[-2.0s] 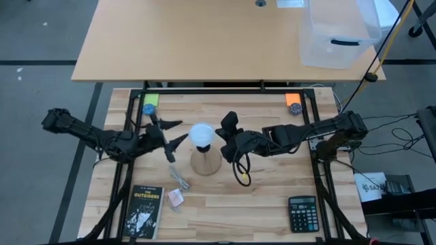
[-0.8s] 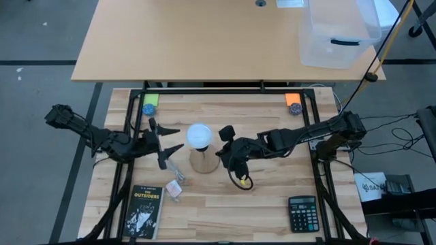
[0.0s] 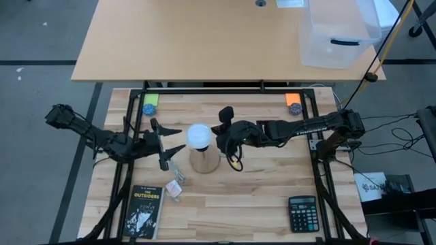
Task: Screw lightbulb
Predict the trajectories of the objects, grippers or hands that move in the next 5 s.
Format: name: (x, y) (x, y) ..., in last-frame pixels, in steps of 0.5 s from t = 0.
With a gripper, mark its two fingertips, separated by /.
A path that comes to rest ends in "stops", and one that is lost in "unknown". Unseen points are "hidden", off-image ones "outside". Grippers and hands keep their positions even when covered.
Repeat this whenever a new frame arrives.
robot's left gripper: (182, 132)/(186, 146) (185, 127)/(190, 140) (185, 123)/(190, 136) (186, 119)/(192, 130) (179, 128)/(183, 141) (183, 131)/(187, 146) (183, 126)/(188, 140) (182, 119)/(188, 131) (179, 128)/(183, 142) (182, 133)/(186, 147) (184, 130)/(188, 143)
robot's right gripper: (210, 129)/(210, 129) (210, 124)/(210, 124) (211, 131)/(211, 131) (210, 142)/(210, 142) (214, 134)/(214, 134) (211, 129)/(211, 129) (212, 133)/(212, 133) (211, 143)/(211, 143) (215, 138)/(215, 138) (212, 131)/(212, 131) (212, 131)/(212, 131)

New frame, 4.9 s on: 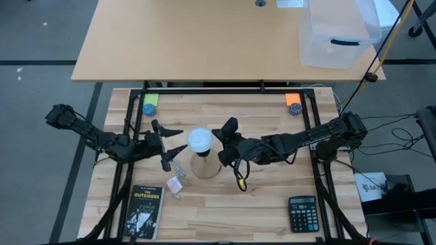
bundled power cord with tag: (175, 176) (175, 176) (175, 176) (175, 176) (175, 176) (173, 169) (170, 158) stops
robot's left gripper: (184, 131)/(188, 144) (183, 125)/(188, 138) (181, 120)/(188, 132) (177, 135)/(181, 150) (181, 135)/(185, 150) (184, 128)/(188, 141) (181, 121)/(188, 132) (178, 127)/(182, 141) (175, 133)/(179, 147) (172, 132)/(176, 146) (175, 134)/(180, 146)
robot's right gripper: (212, 131)/(212, 131) (213, 136)/(213, 136) (213, 149)/(213, 149) (214, 141)/(214, 141) (212, 131)/(212, 131) (212, 133)/(212, 133) (211, 145)/(211, 145) (215, 149)/(215, 149) (219, 135)/(219, 135) (235, 116)/(235, 116) (251, 124)/(251, 124)

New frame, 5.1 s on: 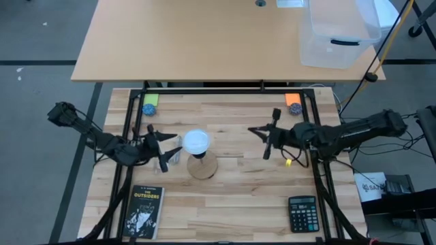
white light bulb: (196, 142) (196, 142) (198, 142) (198, 141) (198, 135) (208, 126) (212, 124) (215, 124) stops
lamp stand with round wooden base: (202, 164) (202, 164) (204, 164) (204, 163) (204, 158) (212, 151) (215, 149) stops
bundled power cord with tag: (170, 155) (170, 155) hidden hidden hidden hidden hidden hidden hidden (179, 145) (179, 145)
robot's left gripper: (177, 134)/(182, 146) (188, 144)/(191, 155) (199, 148)/(202, 159) (204, 151)/(207, 162) (206, 150)/(207, 153) (213, 144)/(214, 145) (221, 141)/(222, 143) (221, 142)/(223, 148) (214, 139)/(217, 149) (200, 131)/(204, 142) (193, 126)/(193, 127)
robot's right gripper: (248, 128)/(248, 128) (238, 137)/(238, 137) (239, 136)/(239, 136) (239, 135)/(239, 135) (239, 135)/(239, 135) (239, 136)/(239, 136) (236, 132)/(236, 132) (233, 136)/(235, 129) (234, 137)/(235, 129) (233, 135)/(234, 128) (236, 125)/(236, 125)

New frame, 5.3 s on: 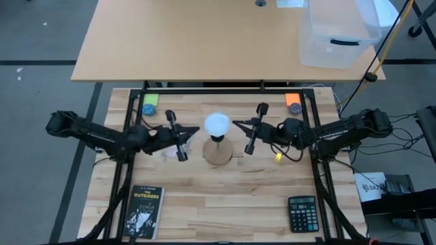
bundled power cord with tag: (179, 145) (179, 145) (179, 144) (178, 144) (178, 144) (178, 144) (180, 140) (181, 140) (181, 140) (183, 136) (185, 133)
robot's left gripper: (200, 128)/(200, 128) (204, 127)/(204, 127) (205, 123)/(205, 123) (203, 120)/(203, 120) (200, 124)/(200, 124) (202, 130)/(202, 130) (203, 122)/(203, 122) (199, 120)/(199, 120) (202, 130)/(202, 130) (203, 123)/(203, 123) (200, 121)/(200, 121)
robot's right gripper: (233, 121)/(233, 121) (231, 118)/(231, 118) (231, 120)/(231, 120) (228, 133)/(228, 133) (230, 124)/(230, 124) (229, 118)/(229, 118) (229, 125)/(229, 125) (230, 128)/(230, 128) (230, 116)/(230, 116) (228, 123)/(228, 123) (229, 130)/(229, 130)

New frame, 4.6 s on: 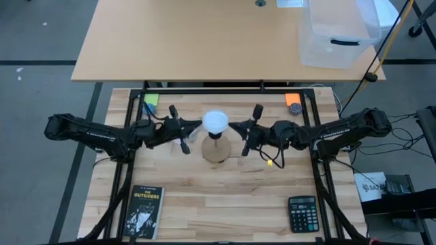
bundled power cord with tag: (184, 135) (185, 133) (185, 133) (186, 132) (187, 130) (188, 129) stops
robot's left gripper: (203, 122)/(203, 122) (199, 122)/(199, 122) (200, 127)/(200, 127) (203, 124)/(203, 124) (202, 120)/(202, 120) (203, 132)/(203, 133) (210, 134)/(214, 143) (213, 134)/(217, 143) (214, 137)/(216, 143) (202, 132)/(205, 141) (195, 125)/(198, 132)
robot's right gripper: (228, 125)/(228, 125) (230, 126)/(230, 126) (229, 115)/(229, 115) (228, 118)/(228, 118) (227, 130)/(227, 130) (226, 136)/(226, 136) (219, 136)/(222, 126) (214, 130)/(216, 119) (214, 132)/(216, 121) (219, 133)/(220, 121) (227, 124)/(229, 116)

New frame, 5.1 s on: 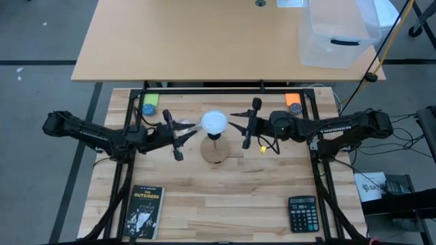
bundled power cord with tag: (189, 127) (189, 127) (189, 127) (189, 127) (189, 127) (189, 127) (190, 125) (191, 125) (198, 122) (209, 117) (214, 114)
robot's left gripper: (196, 125)/(197, 131) (199, 127)/(199, 129) (201, 124)/(202, 125) (201, 119)/(201, 121) (194, 121)/(195, 123) (201, 122)/(201, 124) (199, 115)/(200, 117) (198, 121)/(199, 122) (202, 122)/(203, 123) (200, 116)/(200, 117) (200, 117)/(201, 118)
robot's right gripper: (228, 121)/(230, 114) (229, 115)/(229, 114) (228, 119)/(228, 119) (227, 126)/(227, 126) (229, 120)/(229, 120) (228, 117)/(228, 117) (226, 129)/(226, 129) (229, 118)/(229, 118) (224, 114)/(224, 114) (223, 122)/(223, 122) (224, 129)/(224, 129)

